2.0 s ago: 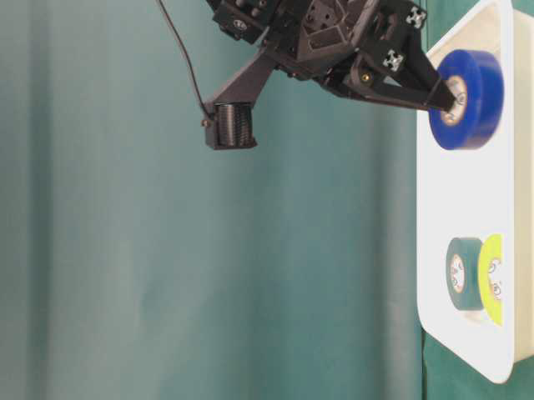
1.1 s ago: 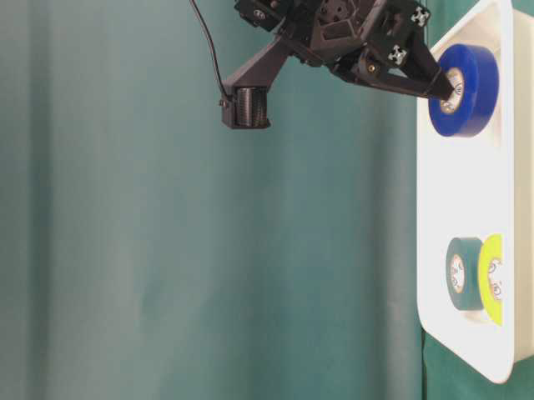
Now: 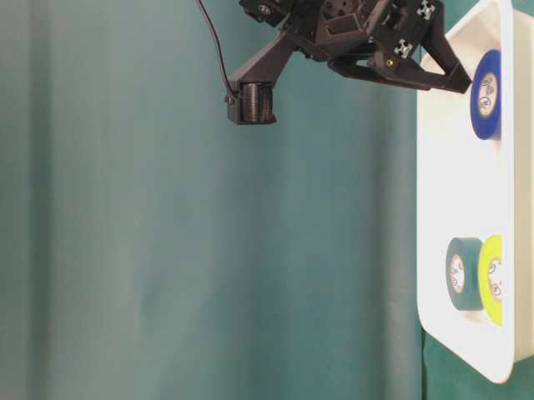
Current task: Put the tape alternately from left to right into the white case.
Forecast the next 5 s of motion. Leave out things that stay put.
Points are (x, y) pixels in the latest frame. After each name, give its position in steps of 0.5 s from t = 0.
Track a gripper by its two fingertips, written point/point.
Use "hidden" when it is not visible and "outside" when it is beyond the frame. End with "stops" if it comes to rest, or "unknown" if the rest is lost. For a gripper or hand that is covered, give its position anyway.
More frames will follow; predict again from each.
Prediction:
robot's right gripper: (463, 95)/(432, 83) (442, 93)/(412, 85) (446, 64)/(415, 78) (486, 22)/(445, 60) outside/(452, 41) outside/(454, 40) outside/(456, 40) outside/(459, 40) outside/(471, 38) stops

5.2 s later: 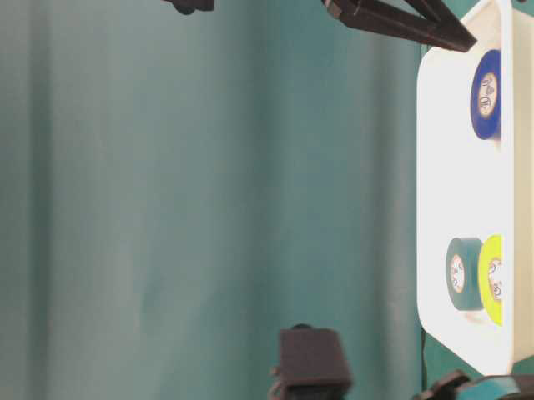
red tape roll: hidden (524, 312) (446, 262) (424, 221) (428, 201) (449, 195) (468, 189) (471, 184) stops
robot's left gripper: outside outside (453, 264)/(471, 272) (426, 215)/(441, 217) (419, 198)/(432, 198) (421, 198)/(434, 198) (407, 198)/(454, 197) (413, 204)/(463, 207) (421, 236)/(482, 261) (468, 291)/(531, 326) (474, 308)/outside
robot's right gripper: outside/(472, 37) outside/(472, 37) outside/(472, 37) outside/(474, 36) outside/(475, 35) outside/(475, 34) outside/(477, 32) outside/(483, 26) stops

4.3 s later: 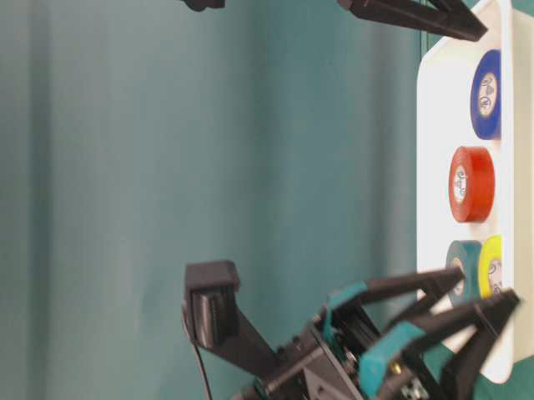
robot's left gripper: (448, 266)/(509, 296) (474, 308)/outside (475, 308)/outside (473, 301)/outside (467, 292)/(531, 331) (473, 293)/outside (473, 291)/outside (473, 291)/outside (474, 292)/outside (475, 292)/outside (478, 293)/outside
robot's right gripper: outside/(482, 27) outside/(483, 26) outside/(500, 5) outside outside outside outside outside outside outside outside

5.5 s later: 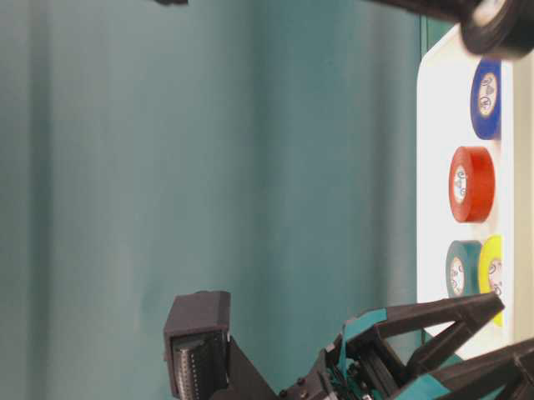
black tape roll: (501, 14) (458, 64) (443, 88) (435, 98) (435, 104) (451, 104) (465, 108) stops
robot's left gripper: (482, 293)/outside (488, 295)/outside (493, 298)/outside (494, 298)/outside (494, 298)/outside (495, 298)/outside (495, 298)/outside (495, 298)/outside (495, 298)/outside (496, 299)/outside (499, 301)/outside
robot's right gripper: outside/(465, 3) (425, 67)/(423, 66) (412, 97)/(409, 95) (412, 96)/(410, 94) (414, 105)/(412, 102) (415, 103)/(413, 100) (425, 112)/(406, 85) (430, 113)/(410, 87) (425, 92)/(404, 87) (470, 34)/(437, 55) (472, 32)/(438, 54)

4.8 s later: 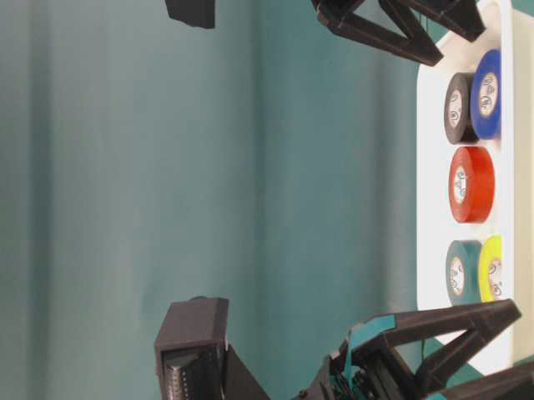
white tape roll: hidden hidden hidden hidden hidden hidden hidden hidden hidden (528, 185) (486, 185)
robot's left gripper: (498, 301)/outside (513, 286)/outside outside outside outside outside outside outside outside (515, 192)/(527, 183) (461, 198)/(466, 186)
robot's right gripper: (471, 33)/(438, 55) (471, 33)/(438, 55) (471, 33)/(438, 55) (476, 29)/(441, 52) (477, 27)/(443, 50) (481, 24)/(445, 48) (483, 21)/(447, 45) (484, 21)/(448, 45) (483, 21)/(447, 45) (486, 18)/(450, 43) (488, 17)/(451, 42)

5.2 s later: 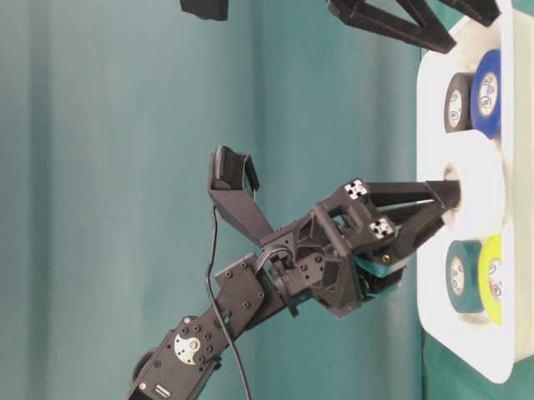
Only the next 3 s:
white tape roll: (469, 185) (446, 190) (452, 183) (499, 183) stops
robot's left gripper: (447, 197)/(452, 185) (429, 205)/(431, 193) (434, 200)/(437, 187) (429, 208)/(446, 172) (430, 207)/(448, 171) (425, 225)/(446, 199) (449, 264)/(480, 256)

